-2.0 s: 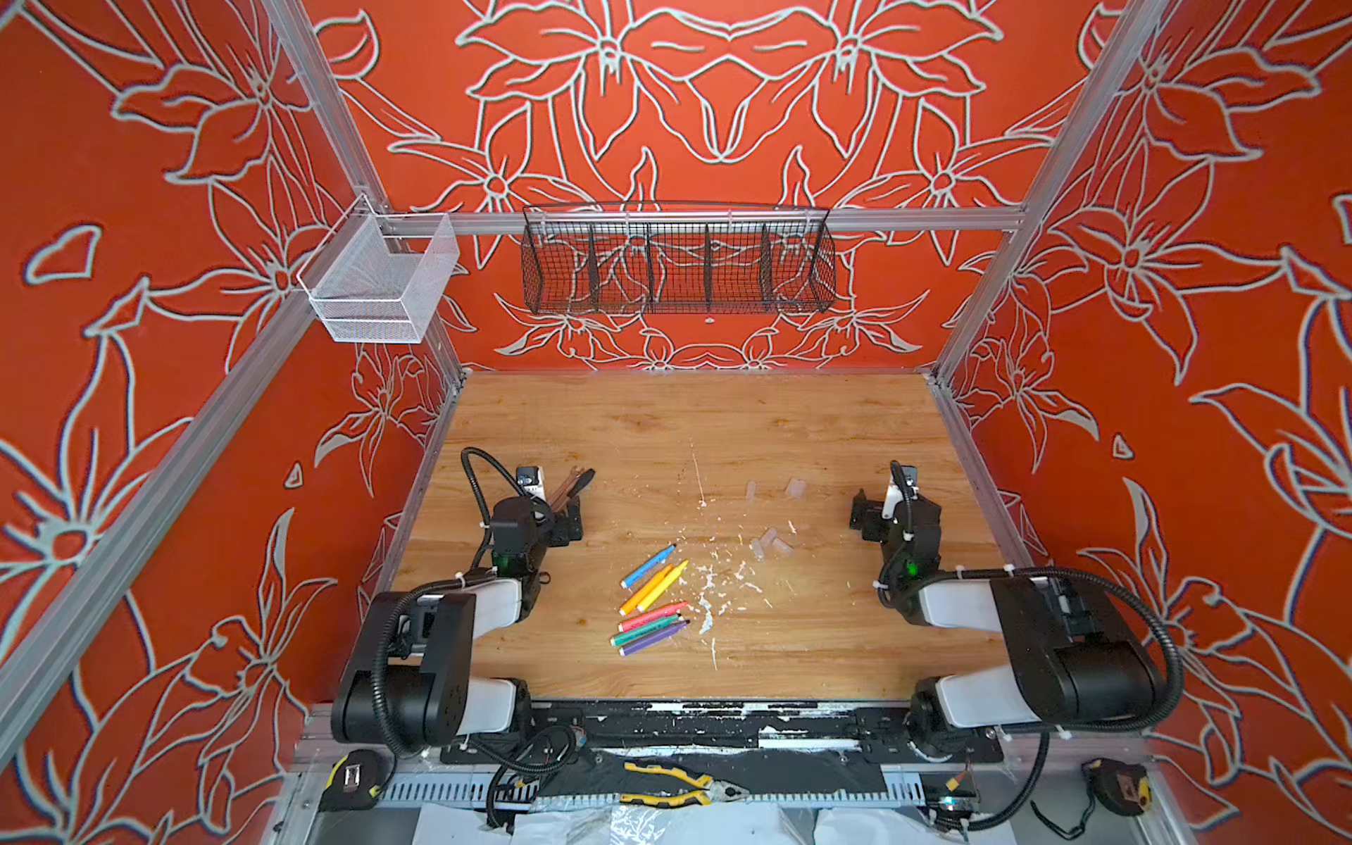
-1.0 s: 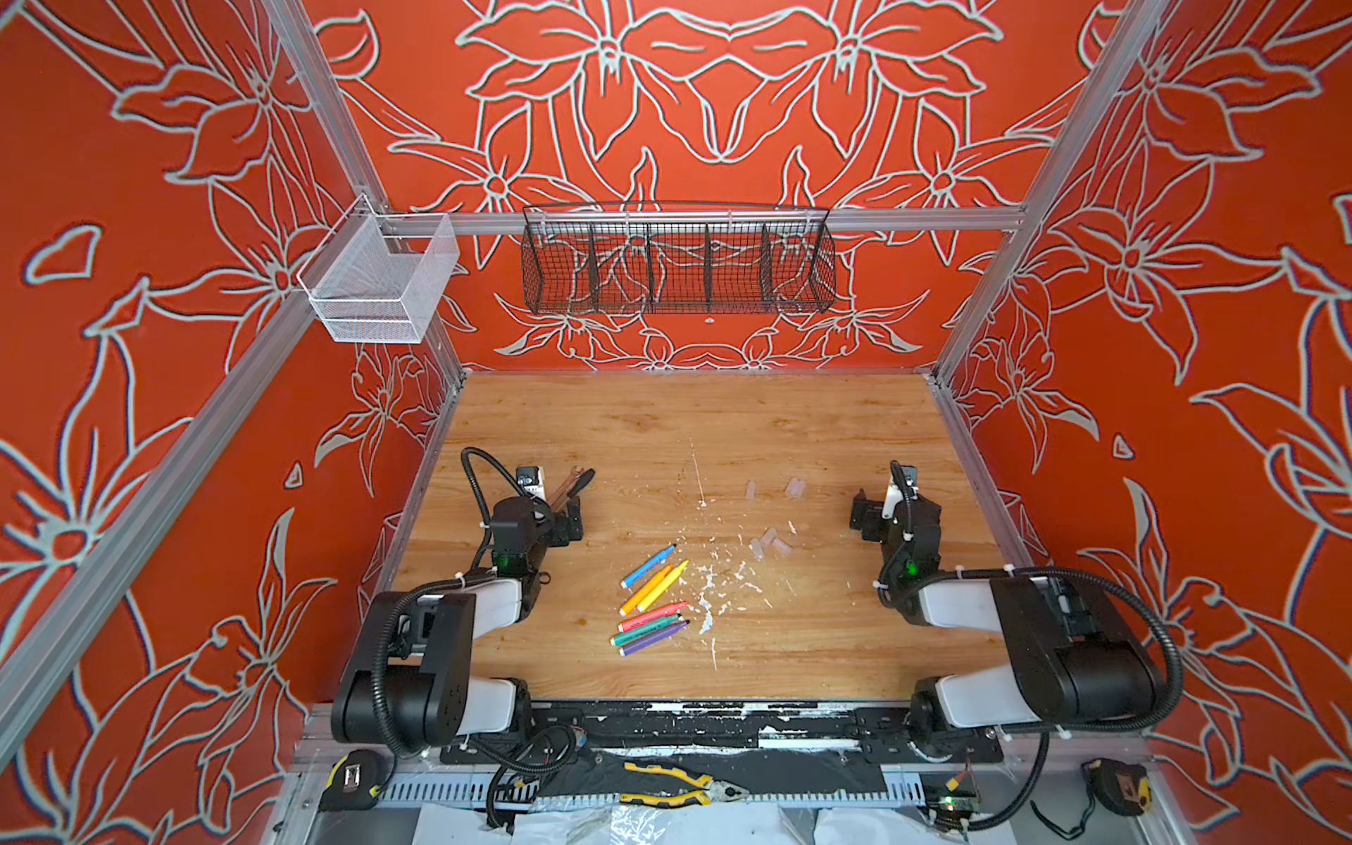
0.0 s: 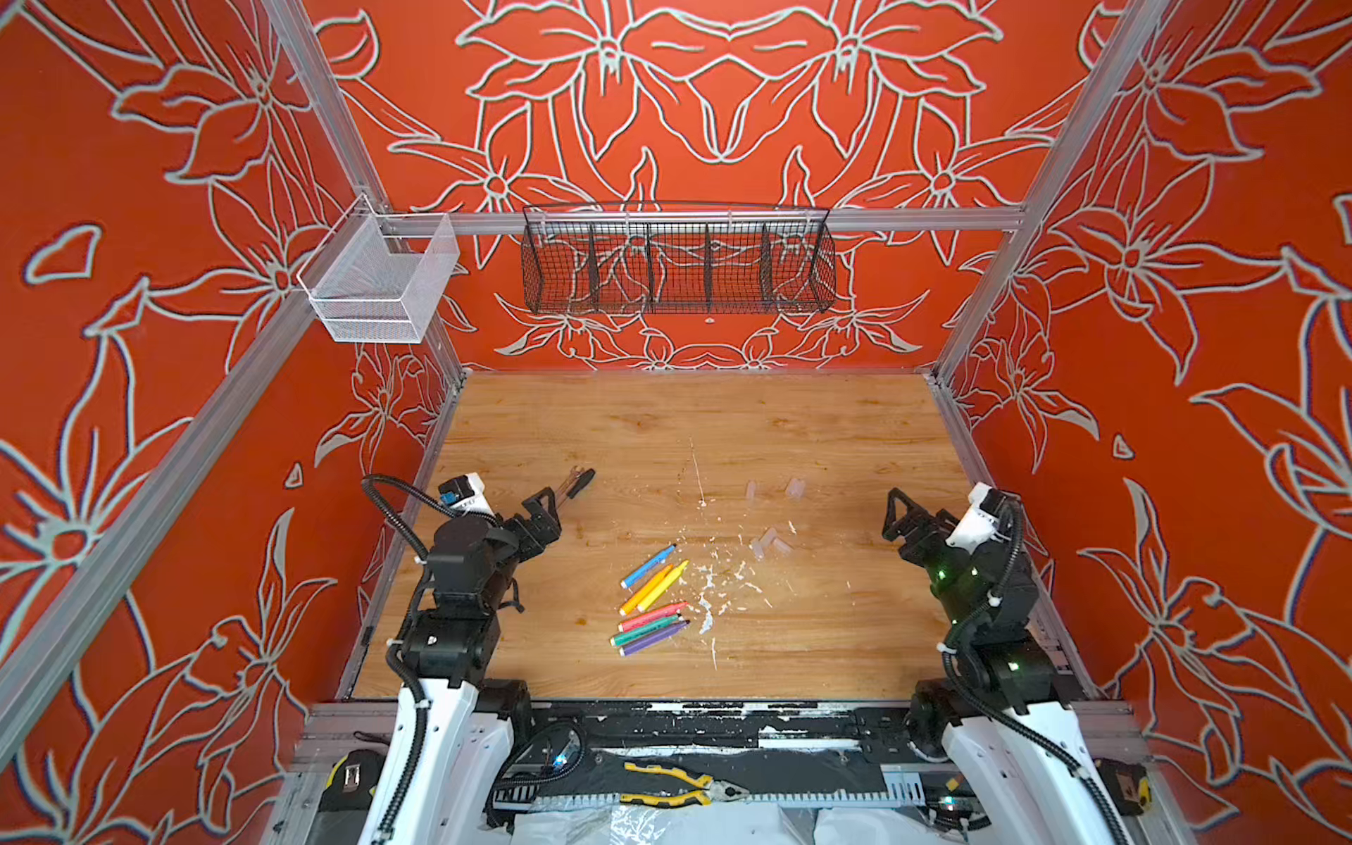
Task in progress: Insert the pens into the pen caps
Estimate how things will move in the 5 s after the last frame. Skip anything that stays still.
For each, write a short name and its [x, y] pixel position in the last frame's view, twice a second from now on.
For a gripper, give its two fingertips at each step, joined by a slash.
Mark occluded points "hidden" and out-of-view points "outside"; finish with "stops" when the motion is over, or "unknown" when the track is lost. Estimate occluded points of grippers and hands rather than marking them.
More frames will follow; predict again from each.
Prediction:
purple pen: [655, 638] [655, 638] [655, 638] hidden hidden hidden hidden [672, 633] [739, 475] [738, 505] [750, 503]
robot's left gripper: [504, 515]/[550, 493] [559, 518]/[596, 500] [630, 590]/[668, 603] [633, 627]/[669, 646] [635, 633]/[664, 648] [636, 642]/[660, 655] [650, 647]/[660, 653] [672, 630]/[679, 634] [734, 486]/[740, 488] [731, 513]/[735, 515] [747, 515]/[751, 518]
robot's right gripper: [894, 491]/[938, 512] [876, 516]/[920, 541] [877, 515]/[919, 539] [877, 511]/[919, 535] [877, 510]/[919, 534] [877, 511]/[918, 534] [876, 511]/[917, 534] [874, 514]/[915, 537] [858, 476]/[883, 499] [812, 478]/[835, 492] [777, 487]/[796, 497]

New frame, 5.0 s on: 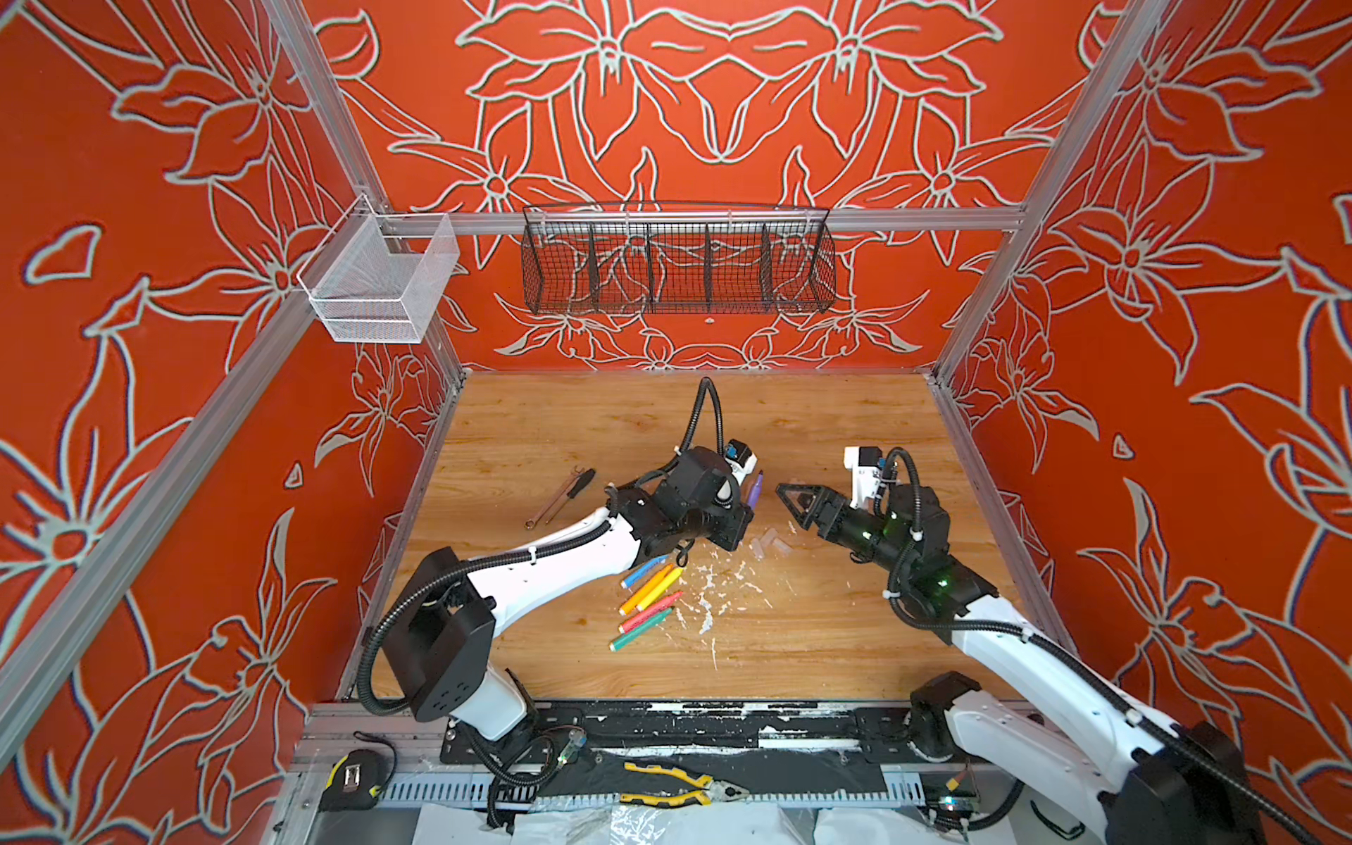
purple pen: [750, 503] [760, 507] [769, 511] [768, 512] [767, 513] [708, 492] [669, 469] stops
robot's left gripper: [746, 514]/[750, 516] [755, 523]/[759, 525] [764, 525]/[768, 528] [762, 526]/[774, 535] [766, 532]/[771, 535] [709, 508]/[715, 510] [672, 480]/[678, 481] stops
robot's right gripper: [778, 488]/[798, 497] [758, 499]/[774, 506] [757, 502]/[762, 504] [757, 503]/[761, 505] [753, 503]/[758, 505] [779, 488]/[806, 496] [774, 514]/[799, 515] [775, 542]/[799, 541] [772, 549]/[794, 547] [786, 539]/[802, 539] [787, 539]/[797, 540]

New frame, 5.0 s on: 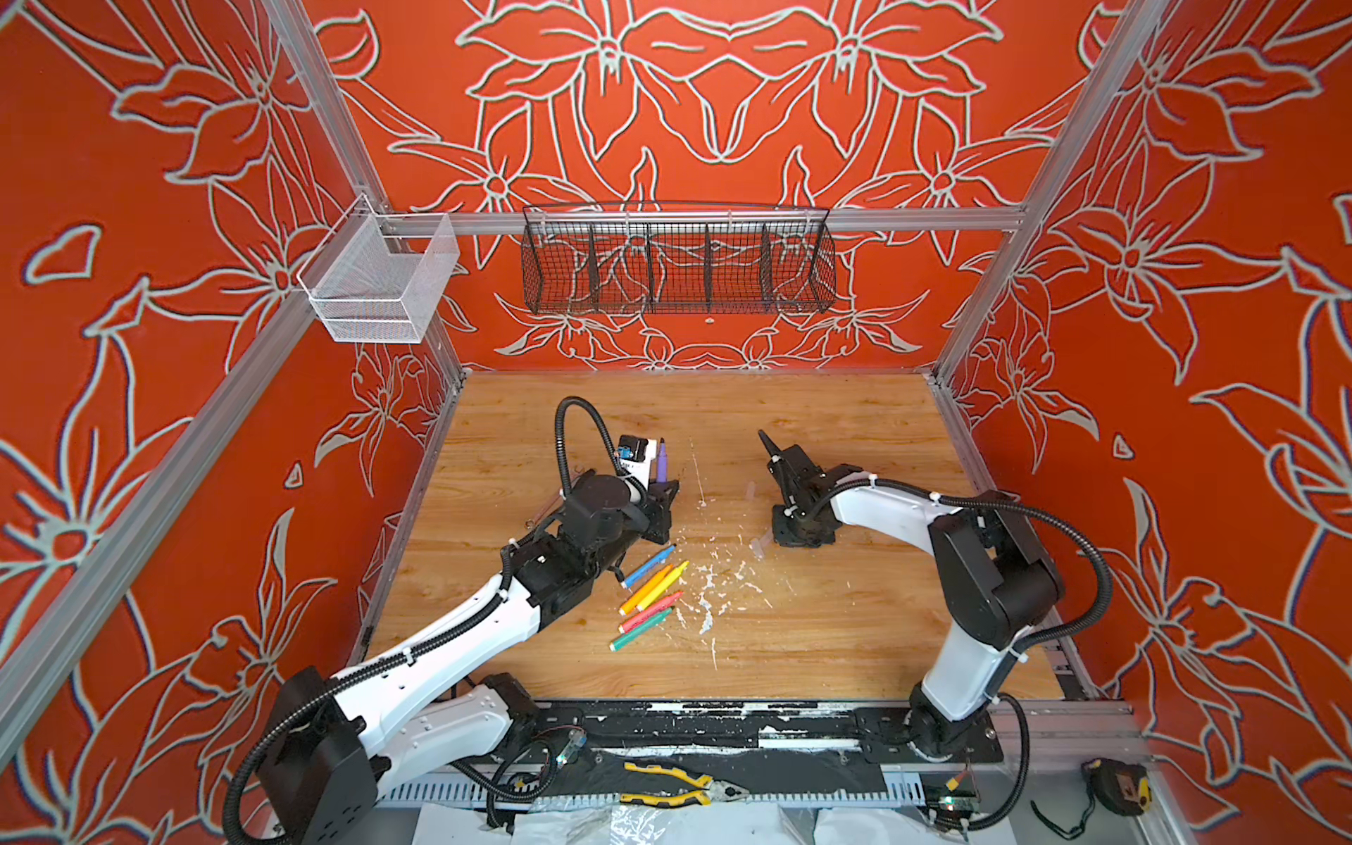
purple pen: [661, 471] [665, 473] [690, 475] [715, 492] [750, 522] [751, 519] [761, 514] [762, 516] [760, 512] [756, 509] [746, 507]
translucent pen cap: hidden hidden hidden [820, 458] [806, 465] [786, 465] [786, 463] [781, 464] [775, 467] [767, 470] [755, 478]
robot's left gripper: [669, 482]/[675, 484] [670, 484]/[676, 486] [696, 486]/[702, 488] [721, 505]/[726, 508] [751, 535]/[756, 540] [752, 534]/[757, 538] [763, 531]/[768, 536] [765, 536]/[769, 540] [759, 529]/[764, 534] [757, 527]/[762, 531] [749, 524]/[754, 527]
robot's right gripper: [787, 539]/[797, 540] [790, 540]/[797, 540] [811, 518]/[819, 519] [823, 452]/[830, 454] [806, 462]/[812, 463] [787, 463]/[791, 463] [786, 463]/[790, 463] [784, 461]/[789, 461] [774, 466]/[778, 465] [766, 468]/[770, 467] [755, 476]/[758, 474]

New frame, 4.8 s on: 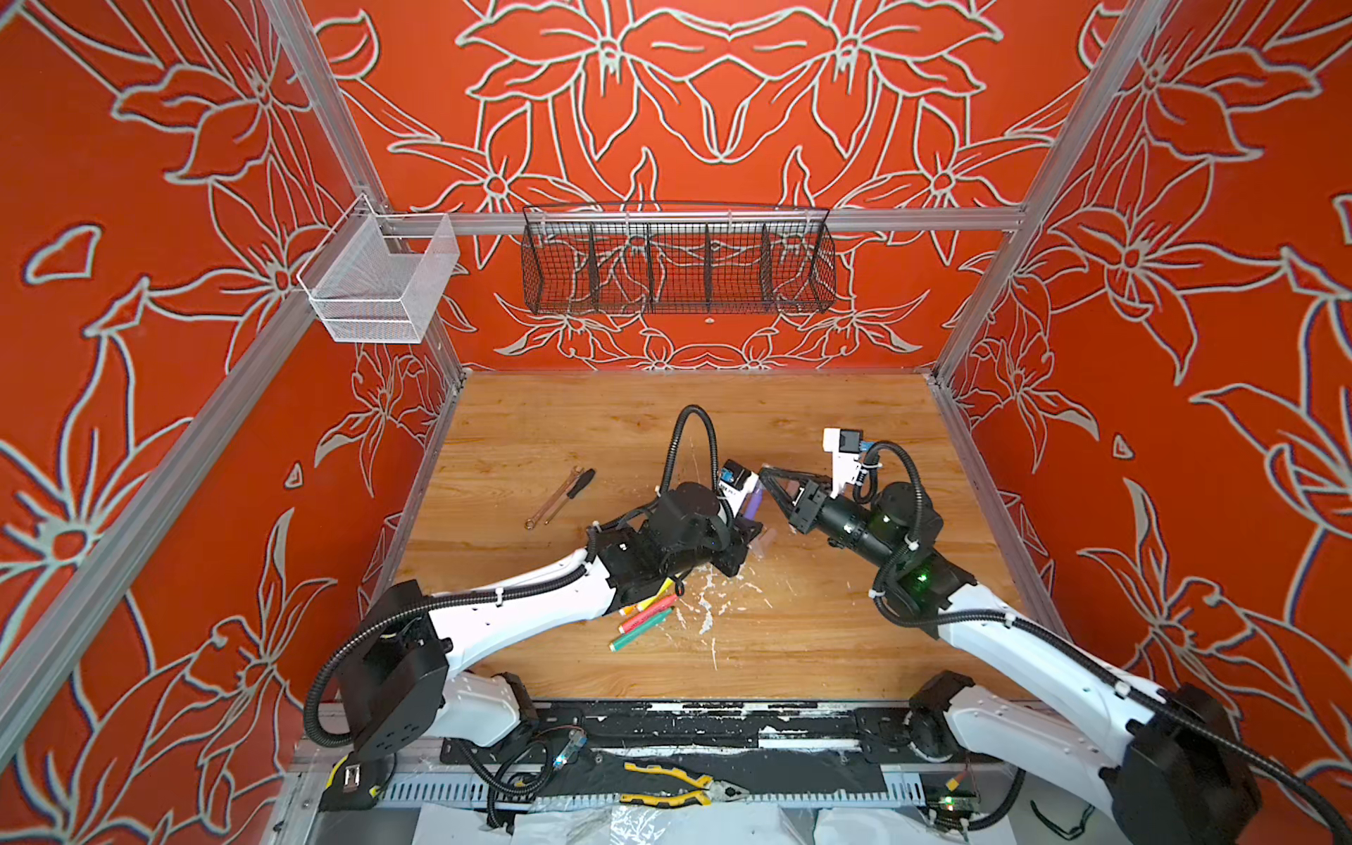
purple pen: [752, 505] [737, 509] [729, 499] [718, 497] [708, 495] [708, 490] [710, 499] [712, 499] [720, 494] [728, 490] hidden
translucent pen cap: [760, 475] [746, 482] [735, 471] [725, 469] [714, 468] [714, 465] [716, 473] [720, 473] [729, 469] [738, 464] hidden
robot's left gripper: [752, 521]/[757, 525] [742, 525]/[747, 529] [733, 513]/[738, 517] [711, 507]/[716, 511] [710, 506]/[716, 510] [716, 506]/[721, 510] [719, 511]/[724, 514] [721, 509]/[726, 513] [715, 525]/[720, 529] [730, 494]/[736, 498] [726, 495]/[732, 500]
robot's right gripper: [759, 473]/[763, 472] [743, 482]/[745, 481] [728, 499]/[742, 492] [761, 489]/[789, 481] [733, 459]/[763, 455] [723, 462]/[744, 459] [708, 460]/[725, 458] [705, 462]/[711, 460] [707, 482]/[713, 480] [729, 454]/[734, 453] [729, 455]/[735, 455]

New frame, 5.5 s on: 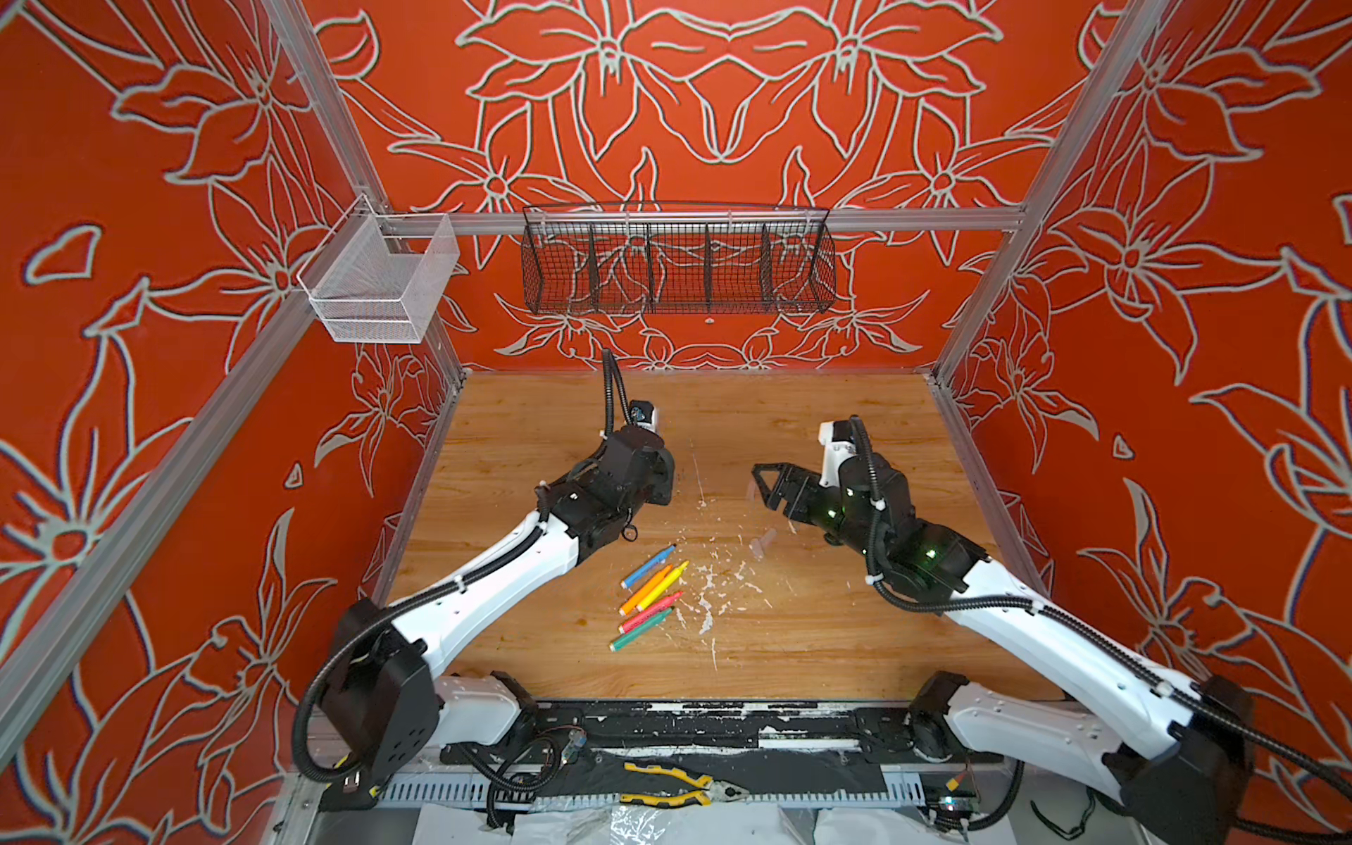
robot's left gripper: [651, 458]/[657, 459] [626, 502]/[632, 502] [622, 517]/[628, 518] [605, 516]/[628, 519] [612, 514]/[644, 521] [600, 562]/[631, 568] [616, 564]/[645, 571] [634, 566]/[646, 569] [634, 566]/[649, 569] [641, 568]/[647, 569] [650, 518]/[655, 519]
robot's right gripper: [753, 470]/[789, 481] [780, 487]/[823, 498] [771, 493]/[814, 502] [764, 496]/[808, 504] [766, 490]/[808, 498] [765, 489]/[806, 497] [764, 491]/[805, 499] [765, 492]/[804, 499] [772, 487]/[811, 495] [772, 488]/[811, 495] [784, 490]/[824, 501]

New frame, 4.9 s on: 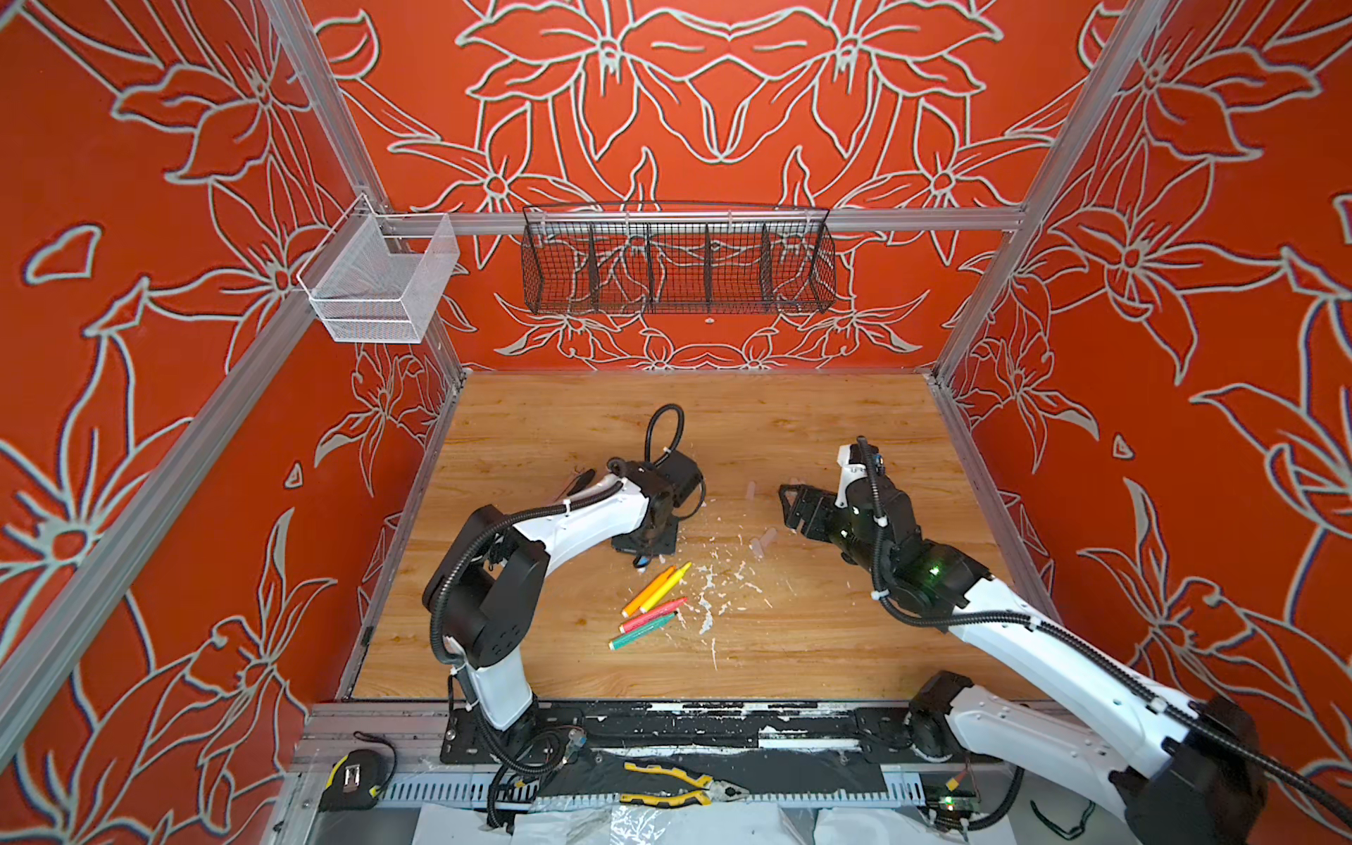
blue pen: [651, 543] hidden [733, 488] [756, 503] [758, 505] [758, 505] [763, 507] [754, 505] [651, 467] stops
robot's left gripper: [642, 546]/[647, 547] [683, 474]/[688, 475] [726, 505]/[730, 507] [749, 518]/[753, 521] [748, 520]/[752, 523] [745, 518]/[755, 526] [746, 520]/[756, 528] [743, 517]/[748, 521] [654, 482]/[659, 482] stops
robot's right gripper: [782, 487]/[823, 498] [770, 489]/[804, 499] [741, 492]/[763, 496] [744, 496]/[754, 498] [746, 495]/[758, 498] [747, 498]/[752, 499] [746, 500]/[750, 501] [746, 500]/[769, 508] [752, 480]/[791, 489] [733, 493]/[770, 493] [735, 489]/[766, 489]

